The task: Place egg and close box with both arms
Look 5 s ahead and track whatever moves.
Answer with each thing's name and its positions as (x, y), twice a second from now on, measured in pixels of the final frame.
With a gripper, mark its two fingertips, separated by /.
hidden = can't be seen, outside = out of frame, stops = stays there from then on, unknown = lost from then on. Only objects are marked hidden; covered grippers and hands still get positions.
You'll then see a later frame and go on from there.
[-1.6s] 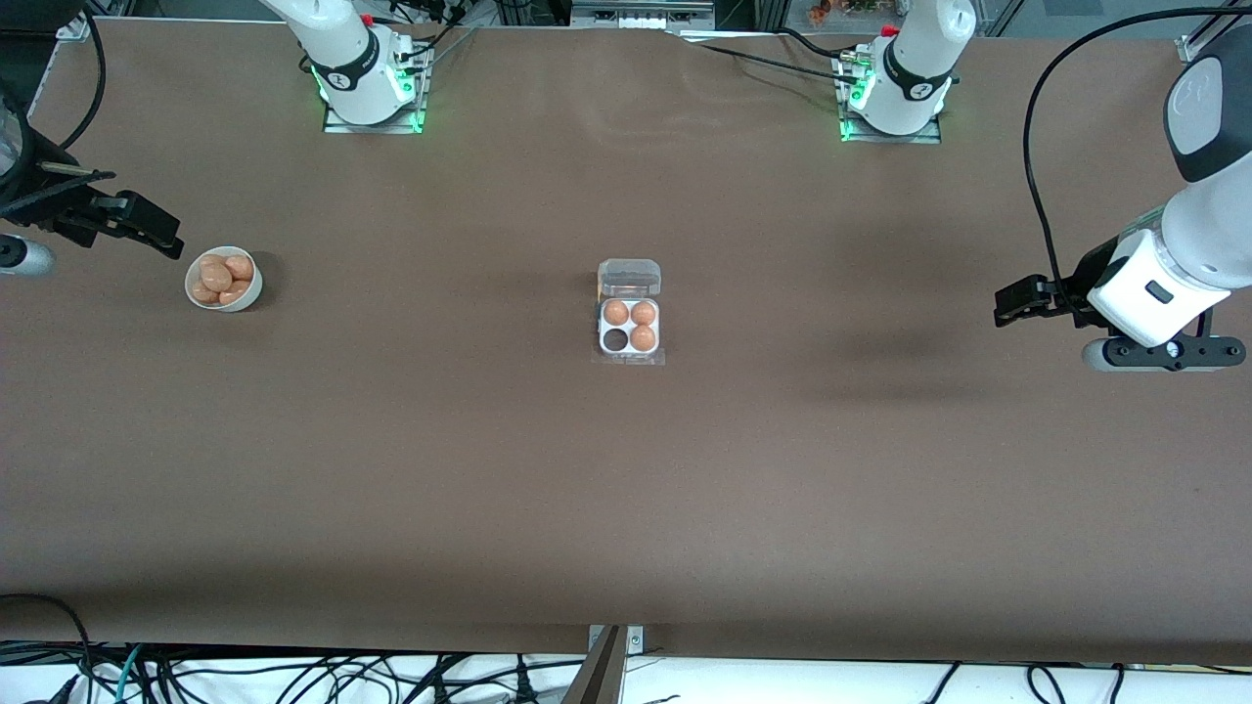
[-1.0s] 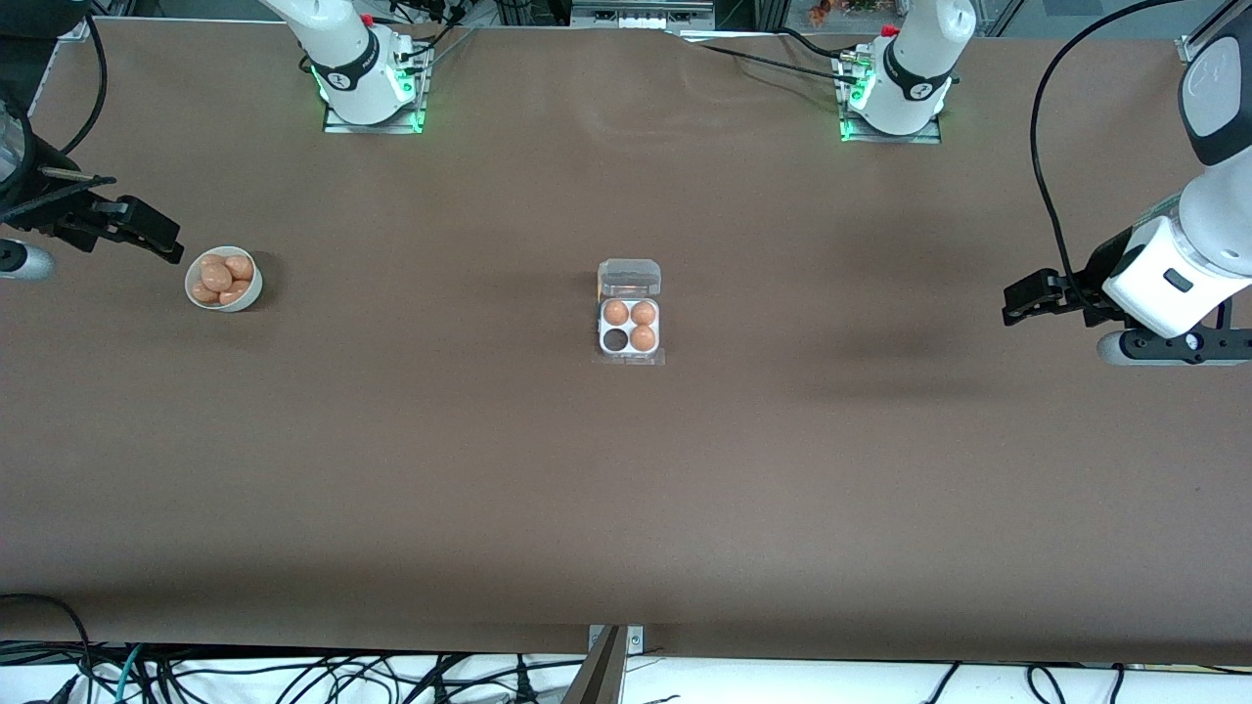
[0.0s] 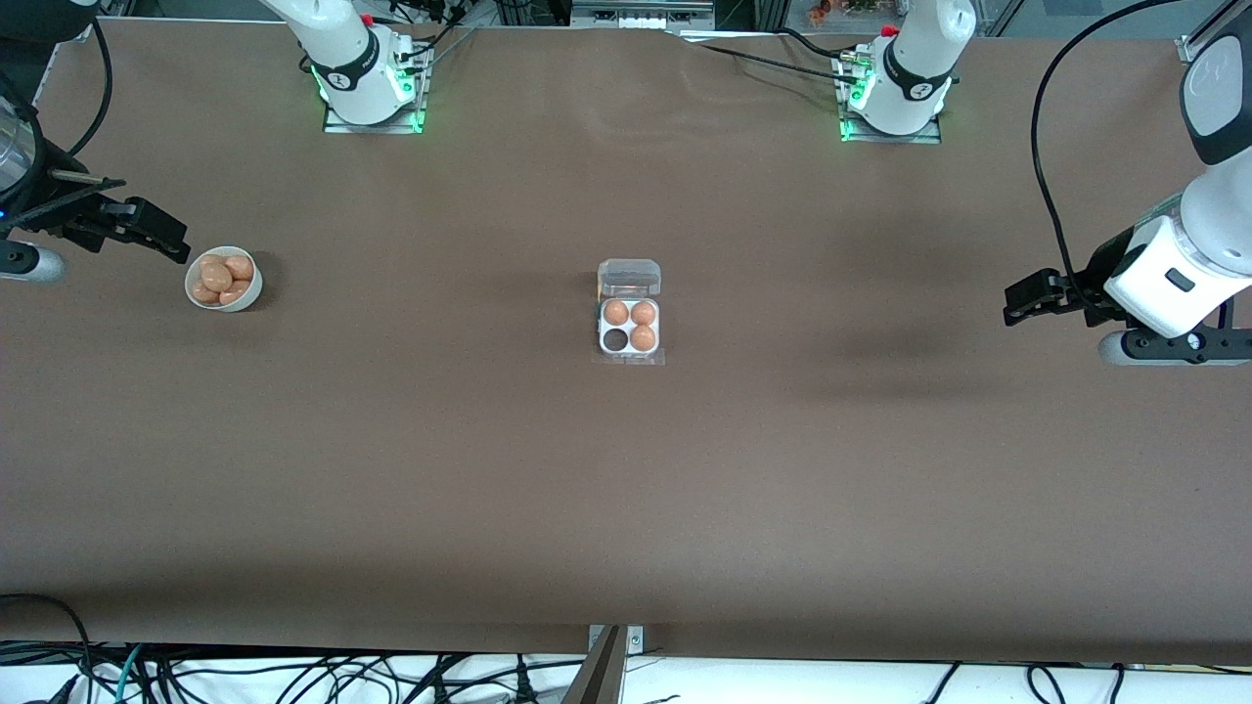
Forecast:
robot's right gripper: (103, 245)/(181, 256) (105, 245)/(183, 255) (105, 245)/(184, 255) (108, 245)/(186, 255) (169, 288)/(241, 286) (179, 330)/(240, 330) (163, 302)/(220, 296) (178, 293)/(231, 286) (183, 284)/(233, 277) (199, 282)/(232, 277) (206, 280)/(230, 277)

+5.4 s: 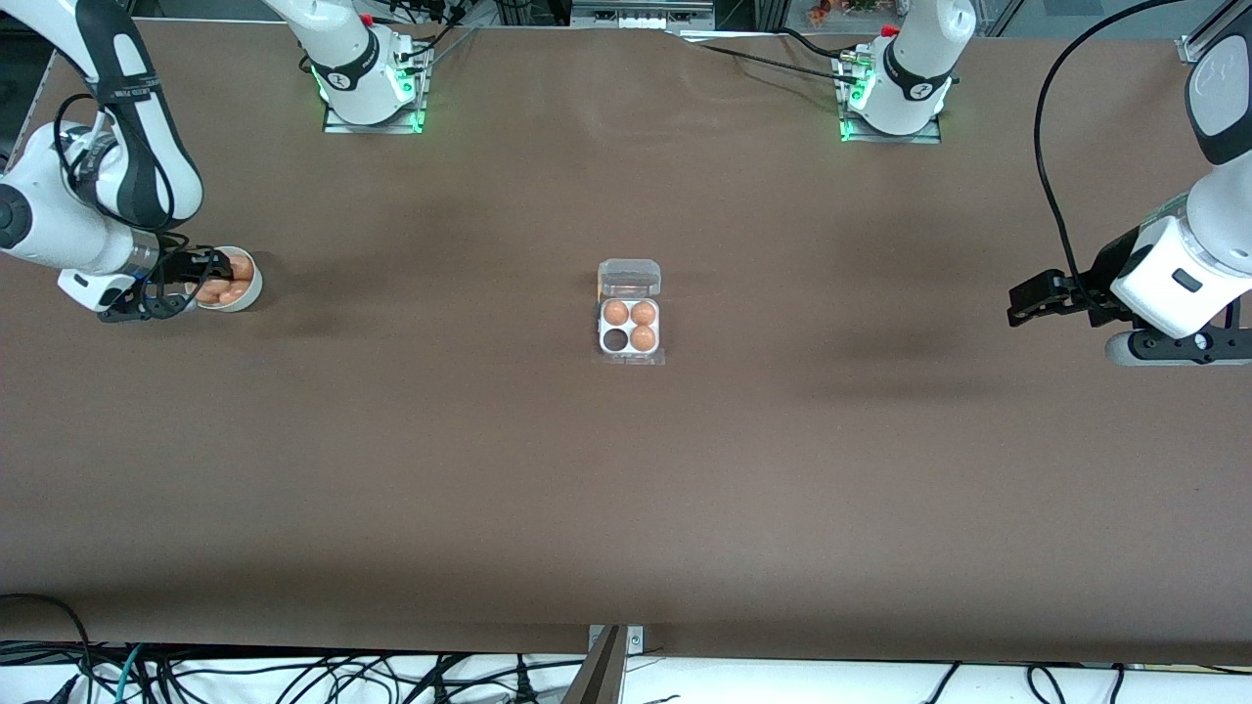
brown egg: (217, 276) (250, 272) (362, 306) (457, 329) (519, 344) (574, 339) (609, 328) (616, 327) (619, 327) (619, 330) (614, 338)
robot's right gripper: (202, 279)/(227, 275) (226, 287)/(253, 285) (348, 312)/(372, 318) (456, 324)/(472, 341) (515, 338)/(523, 362) (576, 326)/(583, 352) (616, 310)/(624, 336) (614, 312)/(623, 336) (616, 315)/(624, 338) (618, 316)/(626, 340) (609, 308)/(625, 354)

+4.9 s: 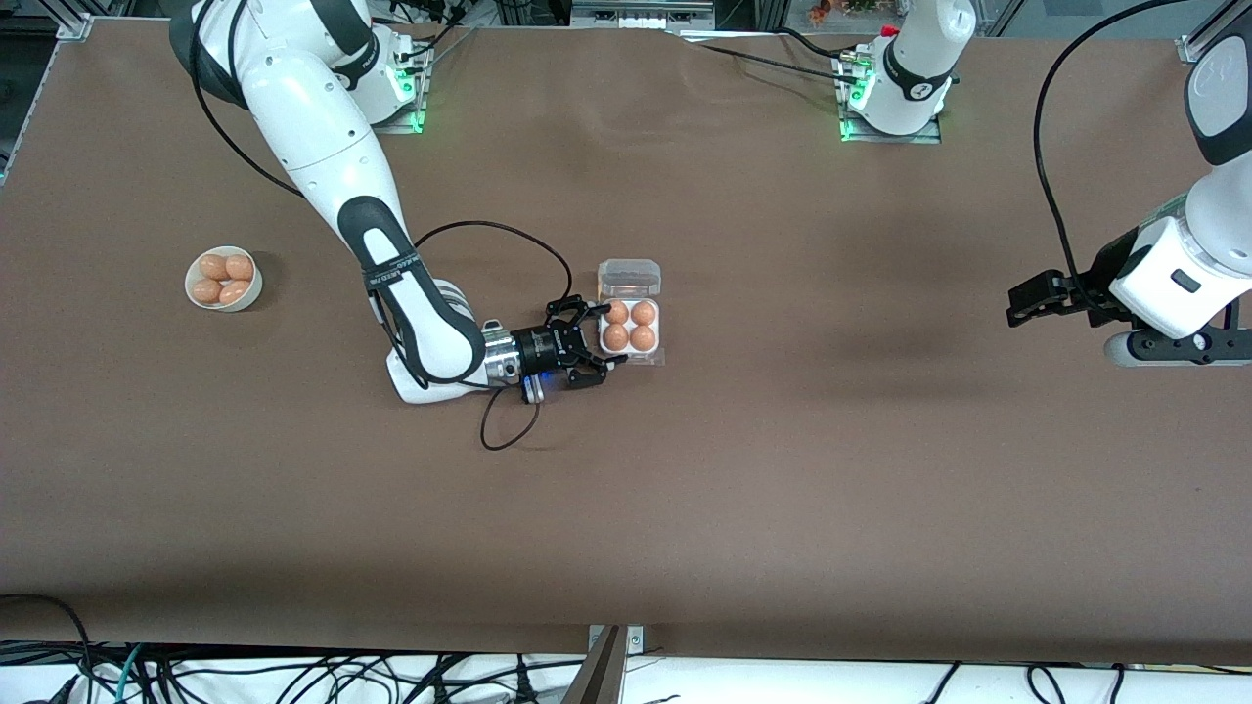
robot's left gripper: (1013, 319)/(1087, 318) (1009, 318)/(1084, 318) (961, 287)/(1013, 290) (864, 258)/(893, 257) (757, 227)/(765, 226) (698, 213)/(705, 212) (650, 223)/(657, 222) (630, 228)/(636, 227) (628, 235)/(628, 235) (626, 238)/(627, 238) (624, 245)/(625, 244)
robot's right gripper: (610, 309)/(625, 353) (570, 323)/(592, 365) (463, 339)/(504, 362) (313, 346)/(374, 352) (175, 301)/(252, 303) (109, 233)/(194, 242) (106, 231)/(184, 240) (116, 234)/(193, 242) (123, 242)/(200, 250) stops

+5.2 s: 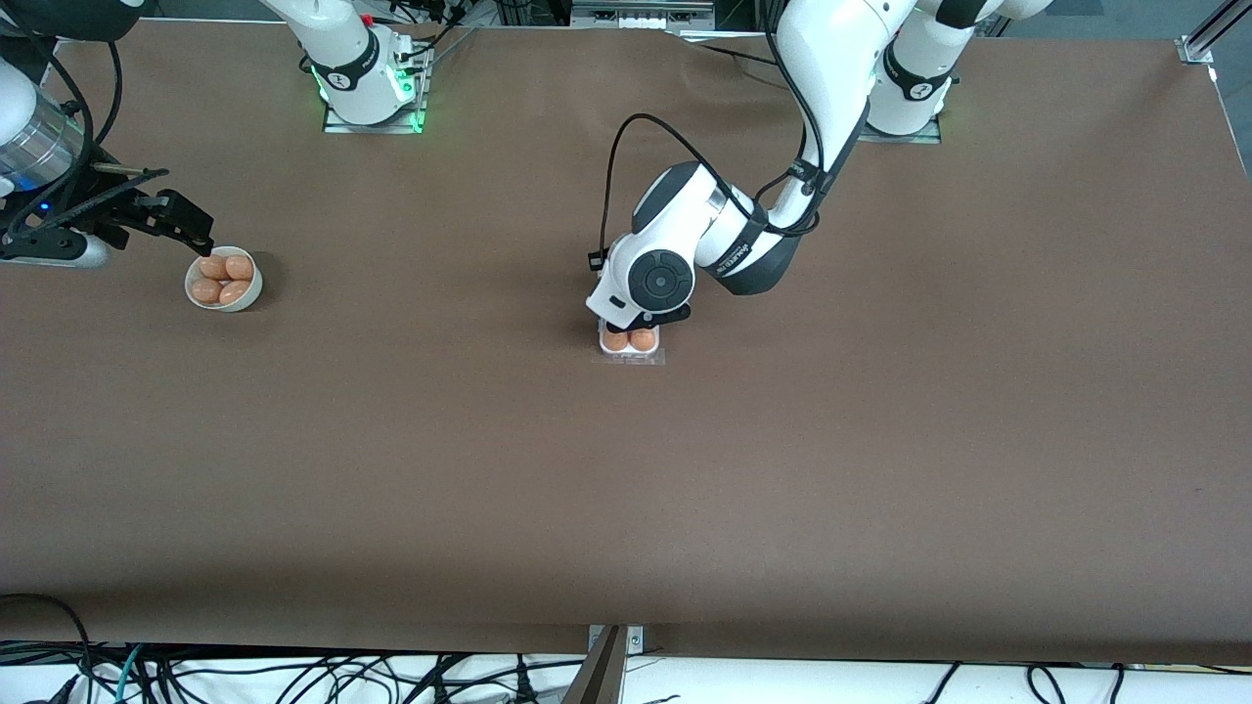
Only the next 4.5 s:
robot's left gripper: (623, 248)/(624, 248) (624, 258)/(626, 257) (626, 280)/(628, 280) (641, 300)/(646, 300) (729, 346)/(770, 342) (865, 372)/(942, 365) (992, 377)/(1072, 367) (1087, 316)/(1171, 314) (1065, 279)/(1145, 280) (1035, 262)/(1114, 266)

